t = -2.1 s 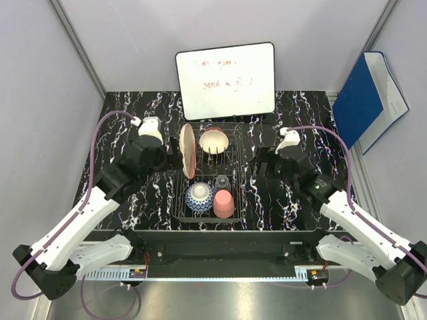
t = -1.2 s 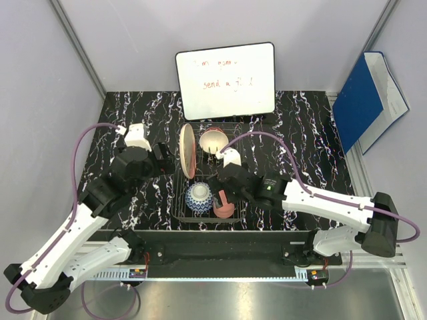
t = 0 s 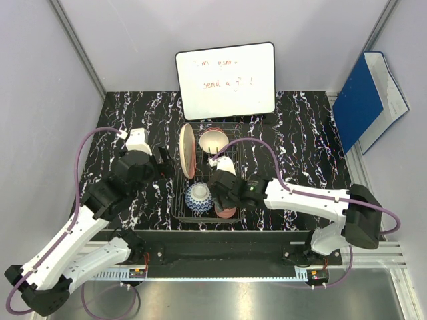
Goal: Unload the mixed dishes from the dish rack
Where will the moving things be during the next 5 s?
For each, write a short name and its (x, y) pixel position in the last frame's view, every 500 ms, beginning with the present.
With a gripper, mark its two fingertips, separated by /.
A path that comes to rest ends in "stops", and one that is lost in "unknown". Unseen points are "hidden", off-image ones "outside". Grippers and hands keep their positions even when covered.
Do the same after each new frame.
pink cup: (225, 204) (233, 159) (230, 144) (215, 140) (204, 143) hidden (111, 133) (107, 138) (112, 143) stops
robot's left gripper: (149, 163)/(174, 160) (146, 159)/(171, 156) (187, 144)/(198, 155) (203, 145)/(207, 158) (202, 143)/(202, 144) (122, 76)/(123, 75) (115, 129)/(116, 128) (119, 140)/(120, 140) (114, 147)/(130, 136) (99, 117)/(118, 100) (113, 109)/(136, 93)
robot's right gripper: (218, 203)/(233, 196) (234, 160)/(251, 155) (233, 146)/(244, 143) (221, 144)/(227, 139) (214, 143)/(222, 137) (249, 133)/(272, 141) (261, 150)/(286, 157) (254, 153)/(279, 158) (251, 154)/(275, 158) (246, 157)/(271, 159) (221, 174)/(243, 170)

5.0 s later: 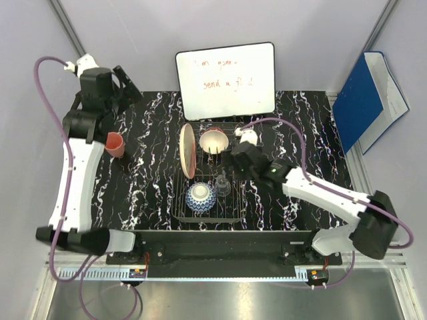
clear glass: (222, 185) (222, 185) (222, 185) (227, 160) (250, 134) (241, 132) (229, 140) (224, 142) hidden (115, 159) (106, 170)
robot's left gripper: (112, 106)/(135, 90) (119, 126)/(144, 113) (122, 130)/(146, 118) (134, 128)/(157, 117) (186, 120)/(191, 122) (211, 135)/(214, 139) (230, 145)/(233, 149) (231, 147)/(231, 148) (152, 115)/(154, 114) (124, 159)/(125, 158) (112, 169)/(113, 168)
robot's right gripper: (224, 171)/(246, 167) (211, 179)/(232, 173) (215, 181)/(227, 178) (226, 148)/(239, 146) (249, 129)/(251, 133) (245, 123)/(244, 126) (228, 134)/(228, 136) (227, 135)/(228, 137) (246, 129)/(262, 136) (250, 150)/(268, 156) (250, 156)/(268, 162)

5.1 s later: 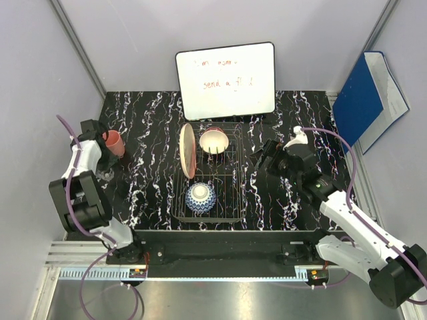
cream and pink plate: (188, 151) (188, 151) (188, 151) (188, 151) (188, 151) (188, 151) (189, 151) (187, 138) (206, 132) (224, 130) (233, 135)
robot's left gripper: (111, 170)/(113, 169) (110, 172)/(114, 168) (102, 168)/(113, 156) (104, 140)/(122, 124) (161, 140)/(184, 136) (176, 140)/(185, 139) (182, 142)/(185, 142) (180, 134)/(184, 134) (192, 119)/(195, 119) (209, 120)/(209, 119) (217, 124)/(217, 124)
robot's right gripper: (250, 156)/(268, 162) (249, 158)/(268, 163) (249, 158)/(267, 163) (247, 155)/(265, 160) (248, 156)/(267, 161) (249, 156)/(268, 161) (249, 157)/(268, 162) (249, 157)/(268, 162) (252, 151)/(271, 156) (258, 145)/(270, 145) (243, 139)/(249, 139)

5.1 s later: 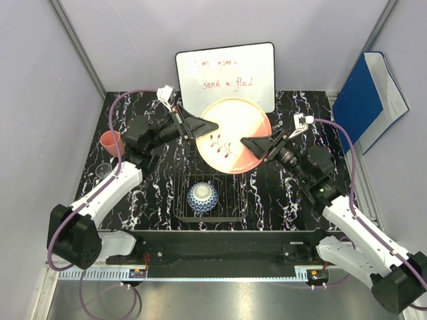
cream and pink plate: (234, 136) (258, 139) (305, 138) (302, 118) (299, 117) (296, 123) (292, 130) stops
robot's left gripper: (218, 125)/(218, 124) (192, 117)/(200, 111) (168, 124)/(180, 118) (172, 135)/(185, 130) (174, 140)/(187, 134) (176, 146)/(189, 140) (177, 148)/(190, 142) (178, 151)/(192, 145) (183, 142)/(202, 137) (192, 124)/(214, 125) (193, 122)/(211, 133)
robot's right gripper: (243, 138)/(247, 138) (262, 136)/(263, 136) (312, 144)/(313, 146) (308, 119)/(309, 121) (305, 118)/(305, 120) (301, 128)/(303, 134) (297, 130)/(301, 148) (291, 141)/(298, 160) (252, 142)/(267, 150) (252, 155)/(269, 160) (253, 158)/(270, 161)

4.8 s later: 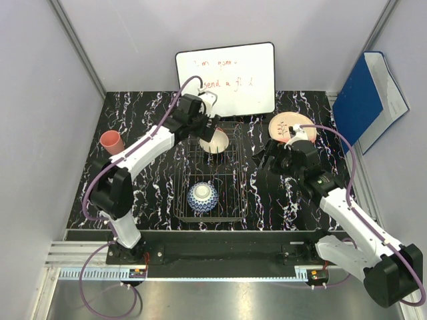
red bowl with cream interior: (214, 141) (214, 141) (217, 139) (213, 137) (210, 132) (218, 103) (232, 132) (239, 145) (246, 149) (256, 149) (275, 135)
robot's left gripper: (192, 123)/(211, 133) (197, 125)/(211, 138) (206, 132)/(208, 135) (204, 131)/(204, 131) (197, 124)/(198, 124) (204, 96)/(204, 96) (219, 139)/(220, 139) (224, 145)/(225, 145) (232, 149)/(232, 149) (219, 136)/(241, 139) (184, 124)/(211, 124)
robot's right gripper: (253, 157)/(270, 161) (252, 158)/(269, 162) (251, 160)/(269, 164) (251, 160)/(268, 164) (252, 160)/(269, 164) (256, 133)/(275, 139) (257, 131)/(277, 138) (251, 140)/(271, 145) (256, 151)/(260, 151) (268, 154)/(268, 154) (290, 142)/(290, 143)

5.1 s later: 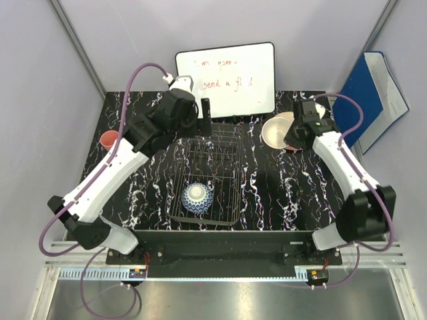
red bowl with cream interior: (278, 133) (269, 144) (264, 151) stops
blue and white patterned bowl: (197, 198) (197, 198) (197, 198) (197, 198) (197, 198) (197, 198) (197, 198) (198, 197) (210, 188) (218, 187) (218, 187)
robot's left gripper: (183, 125)/(210, 124) (179, 149)/(204, 149) (179, 152)/(204, 152) (180, 152)/(205, 152) (177, 166)/(202, 166) (187, 186)/(211, 189) (185, 195)/(209, 197) (186, 195)/(210, 197) (198, 189)/(220, 191) (206, 189)/(228, 191) (206, 188)/(228, 190)
robot's right gripper: (289, 143)/(289, 143) (277, 151)/(278, 152) (274, 162)/(274, 162) (268, 151)/(280, 158) (257, 136)/(275, 144) (249, 158)/(268, 164) (249, 159)/(268, 165) (250, 162)/(269, 167) stops

